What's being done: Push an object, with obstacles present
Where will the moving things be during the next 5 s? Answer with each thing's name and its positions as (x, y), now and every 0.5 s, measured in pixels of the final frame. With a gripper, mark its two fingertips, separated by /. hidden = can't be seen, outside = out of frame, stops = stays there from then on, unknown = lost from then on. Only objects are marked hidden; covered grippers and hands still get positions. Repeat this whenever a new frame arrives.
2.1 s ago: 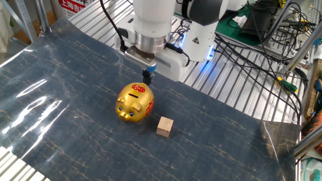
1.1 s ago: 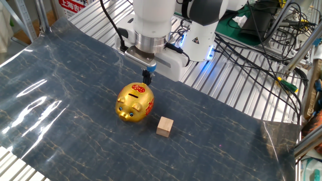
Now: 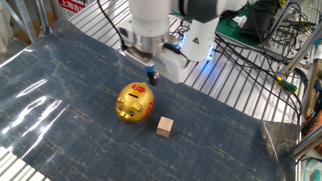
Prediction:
gripper: (151, 84)/(151, 84) (167, 87)/(167, 87) (179, 92)/(179, 92) (179, 96)/(179, 96) (179, 95)/(179, 95) (179, 94)/(179, 94) (180, 94)/(180, 94) (181, 94)/(181, 94) (187, 95)/(187, 95) (187, 100)/(187, 100) (184, 104)/(184, 104)

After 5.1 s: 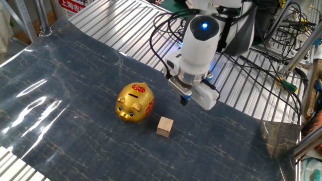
gripper: (183, 104)/(183, 104) (180, 108)/(180, 108) (176, 111)/(176, 111) (175, 113)/(175, 113) (173, 116)/(173, 116) (171, 118)/(171, 118) (169, 120)/(169, 120) (165, 122)/(165, 122) (167, 122)/(167, 122) (172, 121)/(172, 121) (172, 119)/(172, 119)

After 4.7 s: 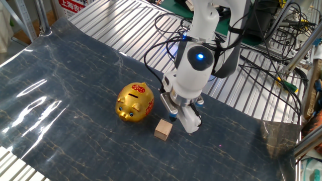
wooden cube: (163, 130) (163, 130) (162, 131) (162, 131) (162, 131) (162, 131) (162, 131) (162, 131) (162, 132) (160, 135) (155, 140)
gripper: (172, 120)/(172, 120) (172, 119)/(172, 119) (167, 121)/(167, 121) (165, 121)/(165, 121) (168, 121)/(168, 121) (170, 121)/(170, 121) (170, 121)/(170, 121) (170, 121)/(170, 121) (169, 122)/(169, 122) (167, 126)/(167, 126) (165, 130)/(165, 130)

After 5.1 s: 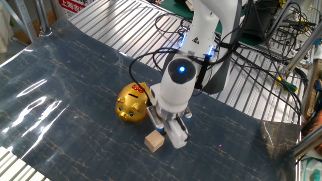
wooden cube: (154, 141) (147, 144) (137, 148) (135, 150) stops
gripper: (162, 134)/(162, 134) (154, 140)/(154, 140) (145, 143)/(145, 143) (142, 143)/(142, 143) (144, 143)/(144, 143) (145, 149)/(145, 149) (143, 154)/(143, 154) (142, 156)/(142, 156) (141, 156)/(141, 156) stops

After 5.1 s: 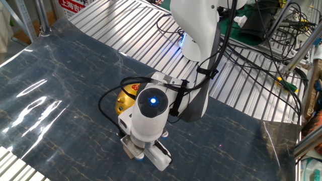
wooden cube: (132, 148) (131, 147) (128, 145) (125, 142) (120, 139) (113, 136) (107, 132) (104, 130) (100, 127) (96, 125) (96, 125)
gripper: (140, 154)/(140, 154) (141, 151)/(141, 151) (138, 148)/(138, 148) (134, 145)/(134, 145) (130, 142)/(130, 142) (122, 137)/(122, 137) (118, 134)/(118, 134) (116, 131)/(116, 131) (109, 124)/(109, 124) (107, 122)/(107, 122) (107, 122)/(107, 122)

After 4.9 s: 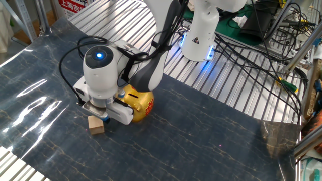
wooden cube: (96, 125) (96, 125) (96, 125) (96, 125) hidden (96, 123) (96, 120) (96, 116) (98, 113) stops
gripper: (106, 121)/(106, 121) (111, 124)/(111, 124) (109, 130)/(109, 130) (105, 134)/(105, 134) (100, 134)/(100, 134) (96, 133)/(96, 133) (94, 129)/(94, 129) (95, 125)/(95, 125) (100, 119)/(100, 119) stops

